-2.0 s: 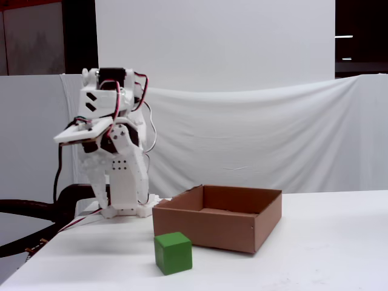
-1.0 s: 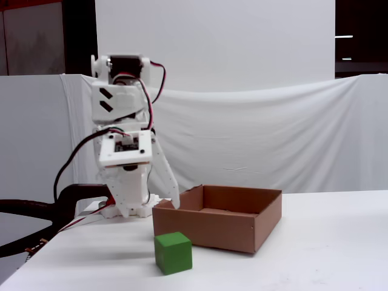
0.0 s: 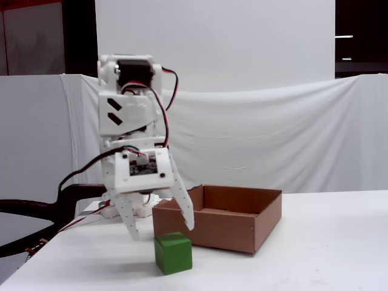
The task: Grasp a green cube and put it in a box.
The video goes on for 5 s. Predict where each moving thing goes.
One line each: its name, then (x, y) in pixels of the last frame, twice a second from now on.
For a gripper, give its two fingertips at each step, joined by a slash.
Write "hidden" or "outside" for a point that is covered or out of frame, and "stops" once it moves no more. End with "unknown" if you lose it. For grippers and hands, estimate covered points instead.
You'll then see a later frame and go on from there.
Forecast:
green cube: (173, 253) (173, 253) (173, 253) (173, 253) (171, 253) (168, 253) (165, 215) (199, 196) (215, 200) (219, 204) (221, 207)
white robot gripper: (136, 239)/(191, 230) (143, 254)/(197, 243) (146, 262)/(199, 250) (150, 262)/(198, 252) (151, 264)/(192, 256) (151, 264)/(186, 259) (148, 223)/(184, 219) (186, 205)/(213, 199) (204, 210)/(228, 204) (209, 216)/(232, 210) (210, 219)/(232, 213)

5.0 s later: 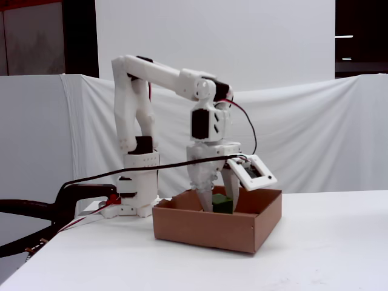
green cube: (221, 207) (221, 216) stops
white robot gripper: (210, 219)/(232, 213) (209, 219)/(235, 213) (166, 193)/(203, 190) (125, 211)/(152, 206) (102, 221)/(121, 218) (94, 228)/(109, 225) (91, 225)/(105, 221) stops

